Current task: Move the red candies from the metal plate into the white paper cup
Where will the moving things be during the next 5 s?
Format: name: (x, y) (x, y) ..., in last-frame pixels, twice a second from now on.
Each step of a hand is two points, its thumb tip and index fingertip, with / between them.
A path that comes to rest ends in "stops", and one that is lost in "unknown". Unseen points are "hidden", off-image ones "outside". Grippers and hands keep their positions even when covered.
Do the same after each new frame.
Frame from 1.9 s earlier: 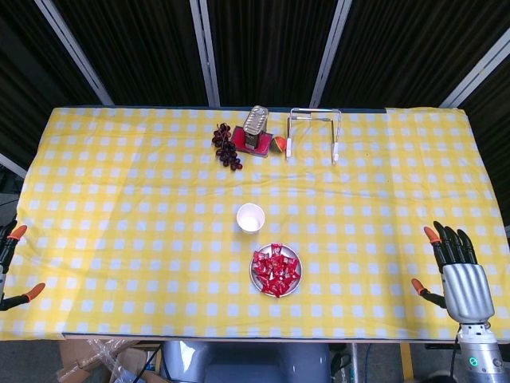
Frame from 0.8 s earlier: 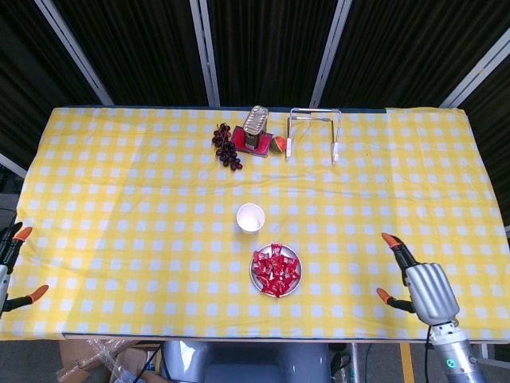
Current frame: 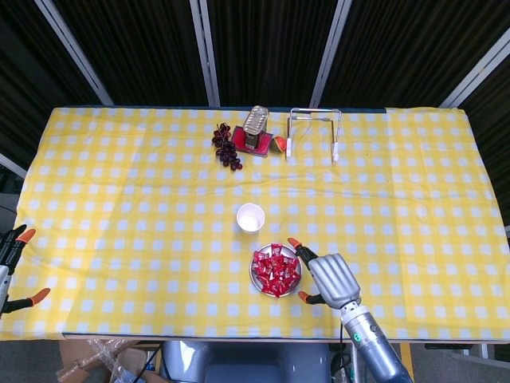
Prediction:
red wrapped candy: (277, 262) (277, 262) (277, 262) (277, 262) (276, 262) (277, 264) (279, 268) (280, 267) (279, 259) (269, 239) (259, 217)
red wrapped candy: (278, 288) (278, 288) (278, 288) (278, 288) (277, 287) (278, 284) (282, 278) (283, 273) (285, 264) (276, 245) (264, 222)
right robot hand: (299, 293)/(288, 239) (282, 294)/(271, 242) (280, 295)/(268, 245) (271, 296)/(261, 246) (271, 293)/(263, 247) (274, 289)/(269, 251) (278, 282)/(276, 259) (276, 275)/(274, 259) (275, 263)/(272, 254) (266, 245)/(263, 237) (256, 221)/(254, 214)

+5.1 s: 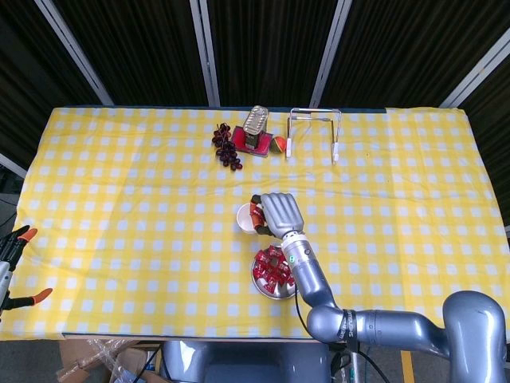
red wrapped candy: (262, 217) (256, 214) (248, 225) stops
right robot hand: (254, 216)/(252, 210) (249, 213)/(247, 206) (246, 214)/(242, 203) (250, 234)/(243, 209) (275, 277)/(266, 245) (282, 284)/(273, 247) (284, 287)/(277, 252) (287, 284)/(285, 259) (286, 285)/(284, 261) (283, 282)/(281, 269) (277, 271)/(274, 264)

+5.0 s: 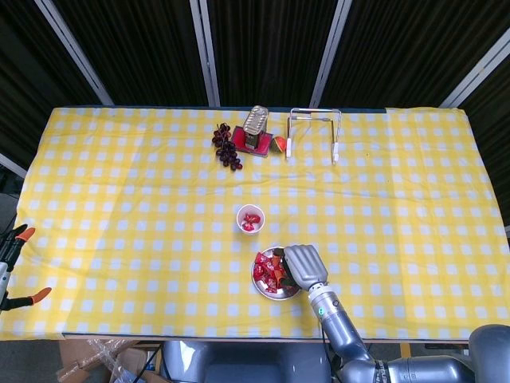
red wrapped candy: (269, 267) (261, 235) (253, 215) (249, 217) (250, 222) stops
red wrapped candy: (280, 268) (272, 236) (263, 217) (258, 217) stops
red wrapped candy: (262, 259) (262, 259) (262, 259) (262, 259) (262, 259) (262, 259) (262, 259) (262, 259) (264, 264) (269, 277) (273, 268)
red wrapped candy: (277, 257) (277, 257) (277, 257) (277, 257) (277, 257) (277, 257) (277, 257) (277, 257) (278, 259) (279, 269) (279, 266)
right robot hand: (277, 271)/(274, 264) (269, 240)/(268, 231) (261, 221)/(259, 212) (256, 221)/(253, 211) (257, 227)/(251, 208) (269, 259)/(261, 230) (273, 284)/(264, 247) (273, 293)/(267, 255) (274, 292)/(271, 261) (276, 284)/(273, 270) (278, 273)/(273, 262)

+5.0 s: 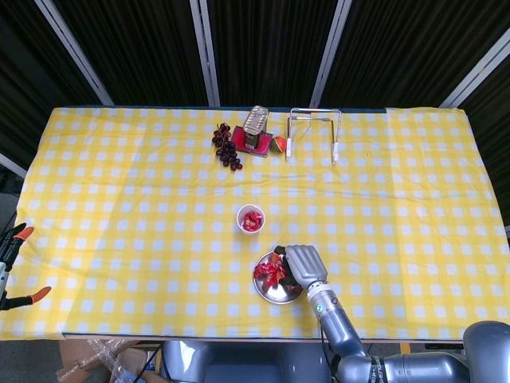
red wrapped candy: (262, 270) (269, 242) (258, 218) (253, 215) (250, 215) (247, 217) (245, 220) stops
red wrapped candy: (271, 280) (272, 255) (265, 229) (258, 225) (254, 224) stops
red wrapped candy: (273, 268) (279, 243) (271, 219) (264, 215) (259, 214) (257, 215) (254, 216) stops
right robot hand: (278, 273)/(273, 262) (280, 248)/(275, 235) (273, 224)/(270, 213) (265, 220)/(262, 209) (260, 220)/(257, 208) (258, 219)/(255, 205) (257, 217)/(254, 194) (252, 218)/(249, 188) (246, 222)/(244, 180) (249, 228)/(246, 180) (275, 260)/(269, 219)

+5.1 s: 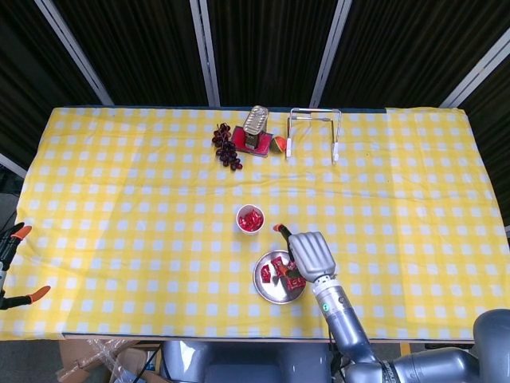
red wrapped candy: (293, 264) (293, 264) (293, 264) (292, 262) (284, 252) (269, 231) (260, 221) (249, 218) (250, 213) stops
right robot hand: (281, 268)/(274, 228) (288, 284)/(285, 249) (291, 279)/(287, 252) (292, 267)/(290, 257) (286, 256)/(283, 248) (270, 234)/(268, 227) (261, 225)/(257, 217) (249, 227)/(244, 213) (251, 234)/(244, 200) (277, 272)/(268, 251) (292, 290)/(287, 270)

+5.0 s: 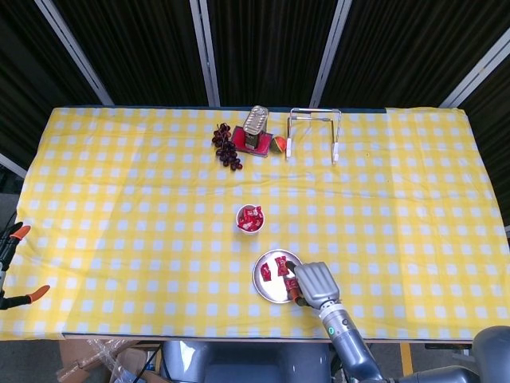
round metal plate: (278, 276) (278, 276) (278, 275) (279, 269) (284, 268) stops
red wrapped candy: (294, 283) (294, 283) (290, 285) (284, 286) (282, 287) (280, 281) (277, 256) (266, 229) (259, 218) (255, 219) (253, 221)
red wrapped candy: (265, 272) (265, 272) (267, 272) (273, 269) (278, 269) (277, 272) stops
red wrapped candy: (281, 266) (281, 266) (281, 264) (288, 263) (295, 265) hidden hidden (293, 269) stops
right robot hand: (292, 290)/(287, 270) (300, 290)/(294, 274) (296, 290)/(293, 278) (290, 292)/(285, 280) (285, 293)/(284, 283) (285, 284)/(284, 277) (282, 257)/(280, 249) (272, 230)/(271, 223) (265, 220)/(263, 214) (262, 222)/(258, 208) (261, 221)/(254, 196)

